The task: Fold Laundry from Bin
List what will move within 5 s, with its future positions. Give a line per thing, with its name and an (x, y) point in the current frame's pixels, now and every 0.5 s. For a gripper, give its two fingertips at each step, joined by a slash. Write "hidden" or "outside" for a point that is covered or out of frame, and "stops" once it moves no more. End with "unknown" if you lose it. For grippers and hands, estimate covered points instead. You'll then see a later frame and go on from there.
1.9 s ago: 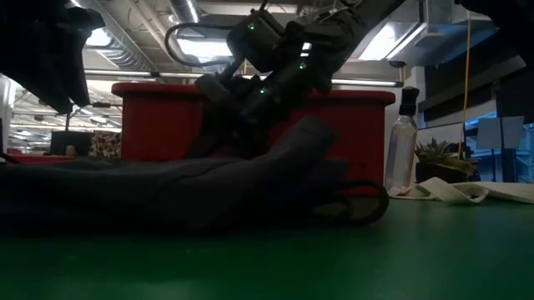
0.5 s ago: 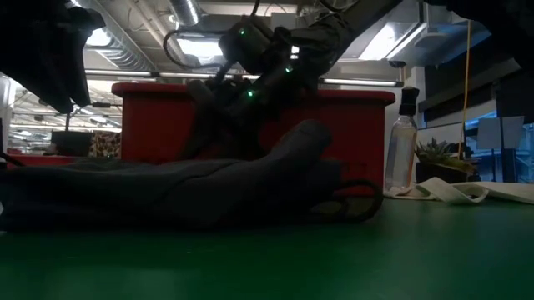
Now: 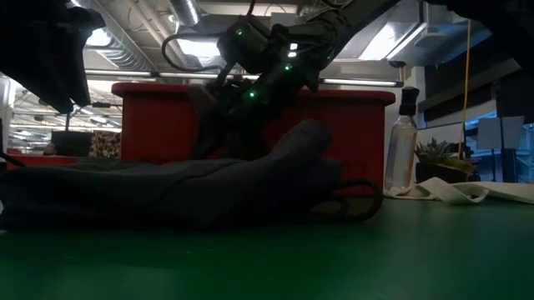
dark folded shorts: (171, 188) (171, 188) (171, 188) (171, 188) (171, 188) (172, 188) (185, 181) (190, 184) stops
left gripper: (68, 112)/(87, 105) (68, 112)/(87, 105) (68, 112)/(88, 105) (69, 112)/(88, 105) (69, 112)/(88, 105) (69, 112)/(88, 105) (71, 112)/(89, 105) (74, 109)/(93, 103) (110, 98)/(126, 97) (169, 104)/(181, 101) (221, 115)/(235, 112)
right gripper: (185, 165)/(234, 169) (178, 148)/(229, 158) (181, 160)/(227, 167) (174, 165)/(223, 172) (167, 171)/(219, 177) (178, 170)/(199, 174) (199, 152)/(209, 156) (227, 173)/(237, 175) (230, 148)/(247, 150) (248, 84)/(266, 88) (283, 53)/(294, 61)

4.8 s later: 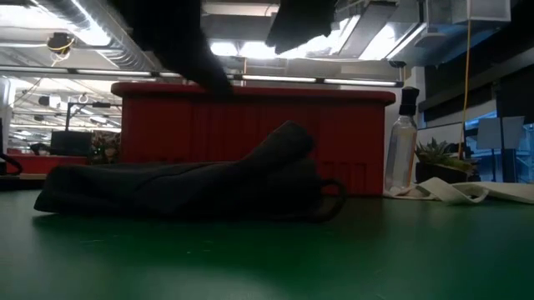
dark folded shorts: (190, 185) (189, 185) (179, 186) (133, 182) (91, 179) (64, 177) (58, 177) stops
left gripper: (219, 97)/(231, 94) (225, 142)/(242, 139) (223, 181)/(242, 177) (177, 189)/(191, 187) (113, 193)/(126, 191) (54, 192)/(70, 190) (40, 149)/(60, 145) (95, 106)/(107, 103) (130, 96)/(140, 93) (158, 94)/(168, 90) (186, 91)/(195, 87)
right gripper: (269, 45)/(280, 53) (304, 66)/(314, 72) (336, 100)/(343, 103) (327, 141)/(335, 144) (311, 160)/(321, 164) (312, 160)/(322, 164) (298, 141)/(307, 146) (256, 57)/(266, 64) (250, 58)/(263, 63) (255, 83)/(271, 88) (259, 107)/(278, 112)

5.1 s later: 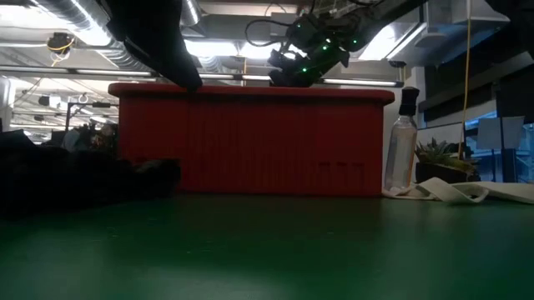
teal shorts: hidden hidden hidden hidden hidden (267, 85) (269, 73) (270, 72) stops
left gripper: (191, 91)/(200, 87) (191, 91)/(201, 87) (192, 91)/(201, 87) (193, 91)/(202, 86) (196, 89)/(205, 85) (205, 85)/(213, 81) (223, 72)/(231, 69) (230, 36)/(239, 34) (228, 46)/(237, 26) (227, 67)/(237, 34) (231, 86)/(241, 52)
right gripper: (260, 112)/(279, 117) (262, 113)/(277, 117) (264, 114)/(274, 117) (266, 105)/(273, 107) (271, 68)/(278, 69) (285, 2)/(294, 3) outside outside outside outside outside

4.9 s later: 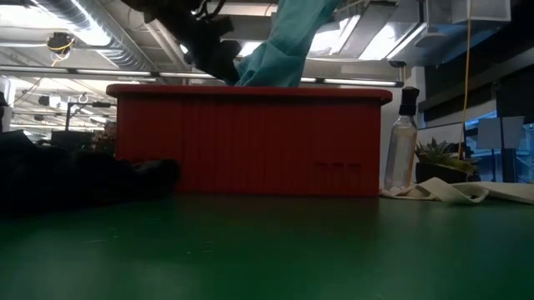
teal shorts: (272, 72) (275, 66) (278, 60) (277, 54) (279, 48) (292, 46) (305, 48) (310, 54) (312, 60) (316, 84) (323, 122)
left gripper: (231, 86)/(241, 52) outside outside outside outside outside outside outside outside outside (133, 31)/(169, 4)
right gripper: outside outside outside outside outside outside outside (432, 4)/(442, 10) (442, 7)/(451, 12) (461, 14)/(469, 19) (484, 23)/(493, 27)

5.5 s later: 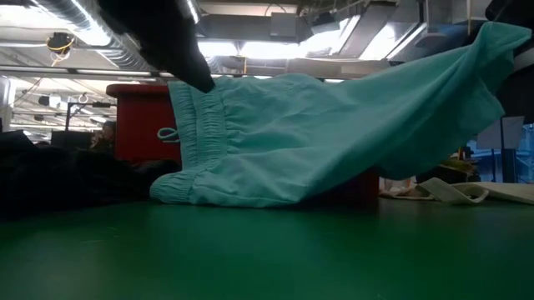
teal shorts: (324, 132) (324, 132) (324, 132) (325, 135) (303, 138) (275, 141) (267, 131) (267, 179) (267, 218) stops
left gripper: (205, 92)/(214, 87) (202, 151)/(217, 142) (207, 204)/(217, 185) (197, 207)/(205, 200) (150, 164)/(160, 158) (94, 110)/(108, 102) outside outside (106, 160)/(169, 122) (232, 165)/(251, 146) (269, 165)/(278, 155)
right gripper: (492, 28)/(501, 32) (492, 28)/(501, 32) (492, 29)/(501, 33) (512, 52)/(520, 56) outside outside outside outside outside (394, 123)/(404, 130) (371, 166)/(379, 170)

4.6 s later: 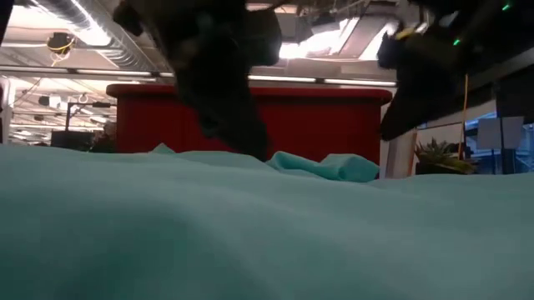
left gripper: (259, 165)/(267, 152) (271, 165)/(280, 156) (267, 168)/(274, 163) (223, 180)/(232, 177) (212, 185)/(221, 181) stops
right gripper: (381, 135)/(389, 140) (368, 173)/(376, 178) (367, 169)/(374, 173) (377, 171)/(384, 174) (380, 173)/(388, 175) (392, 159)/(398, 162) (395, 167)/(403, 169) (387, 181)/(401, 184) (389, 191)/(400, 193) (432, 195)/(442, 197) (476, 200)/(487, 202)

